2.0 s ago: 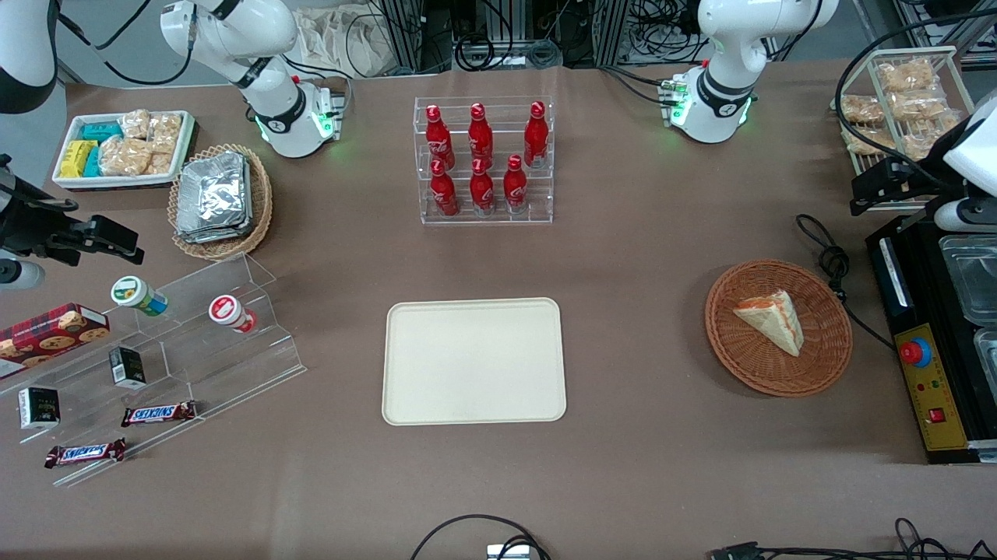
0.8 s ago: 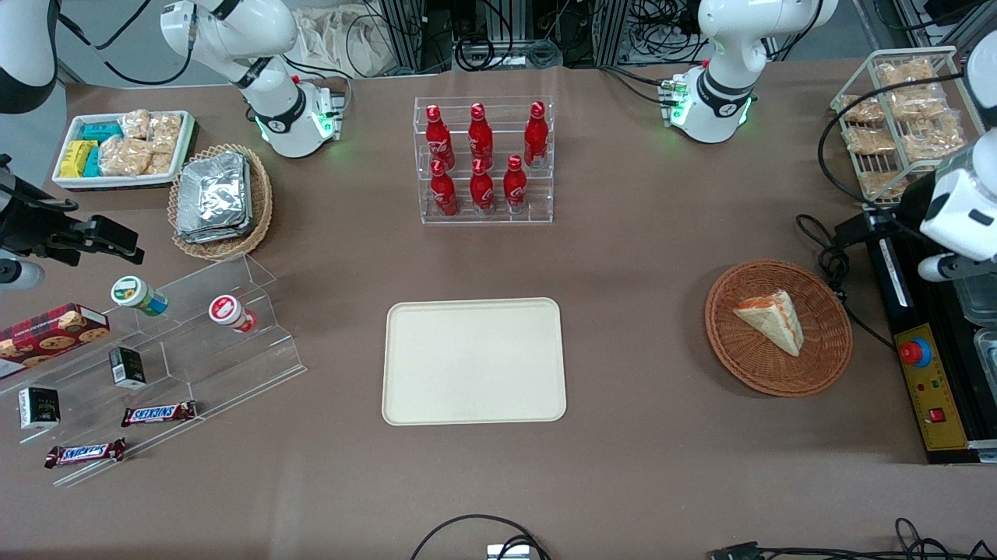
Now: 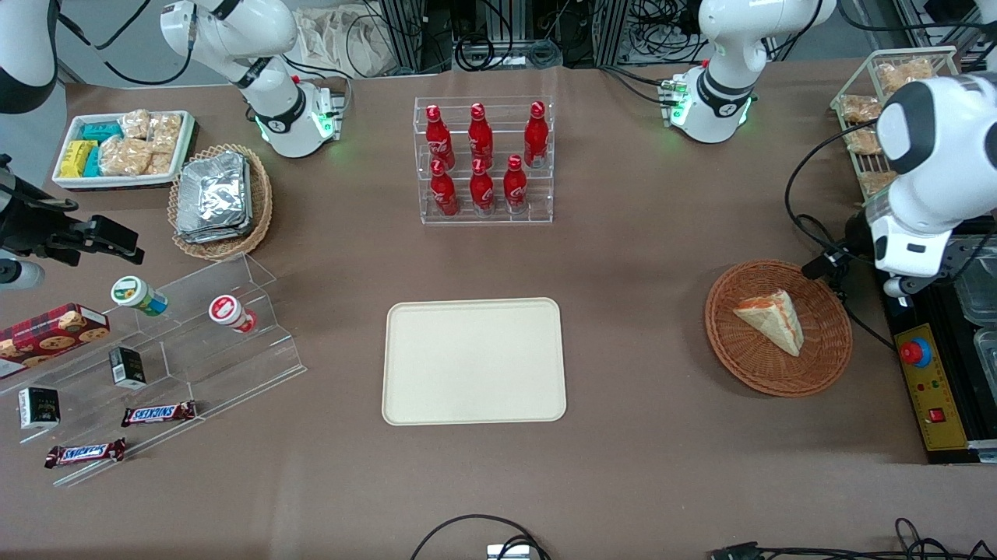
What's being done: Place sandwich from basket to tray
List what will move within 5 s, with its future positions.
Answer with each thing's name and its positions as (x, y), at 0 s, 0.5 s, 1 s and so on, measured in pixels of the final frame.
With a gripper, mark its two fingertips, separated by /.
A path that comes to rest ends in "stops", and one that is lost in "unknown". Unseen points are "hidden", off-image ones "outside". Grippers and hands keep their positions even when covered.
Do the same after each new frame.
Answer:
triangular sandwich: (773, 320) (773, 320) (773, 320) (773, 320) (773, 320) (773, 321) (773, 322) (776, 324) (782, 325) (773, 333) (719, 347)
gripper: (807, 273)/(845, 247) (799, 284)/(830, 256) (785, 304)/(811, 276) (775, 315)/(800, 286) (768, 321)/(792, 293) (764, 324)/(787, 297) (766, 320)/(778, 306) (767, 313)/(779, 305) (781, 303)/(798, 301) (774, 311)/(786, 312) (731, 324)/(745, 325)

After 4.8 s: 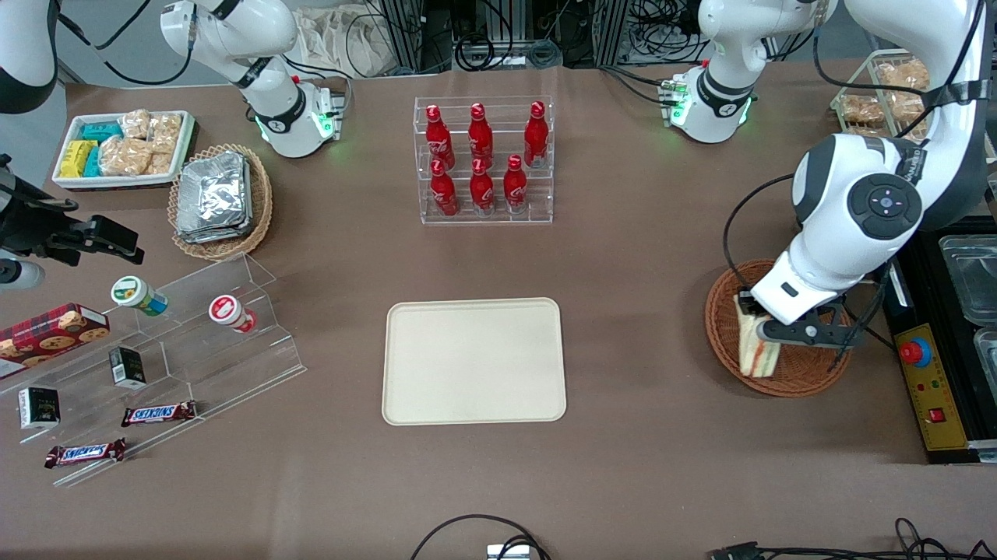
triangular sandwich: (756, 341) (680, 355) (604, 364) (558, 356) (538, 353) (527, 350) stops
gripper: (758, 317)/(771, 318) (684, 329)/(698, 330) (601, 338)/(613, 338) (554, 335)/(563, 335) (533, 337)/(541, 337) (528, 340)/(537, 340) (521, 335)/(531, 336) (518, 339)/(543, 340) (505, 347)/(548, 345) (522, 359)/(569, 351) (602, 364)/(653, 344)

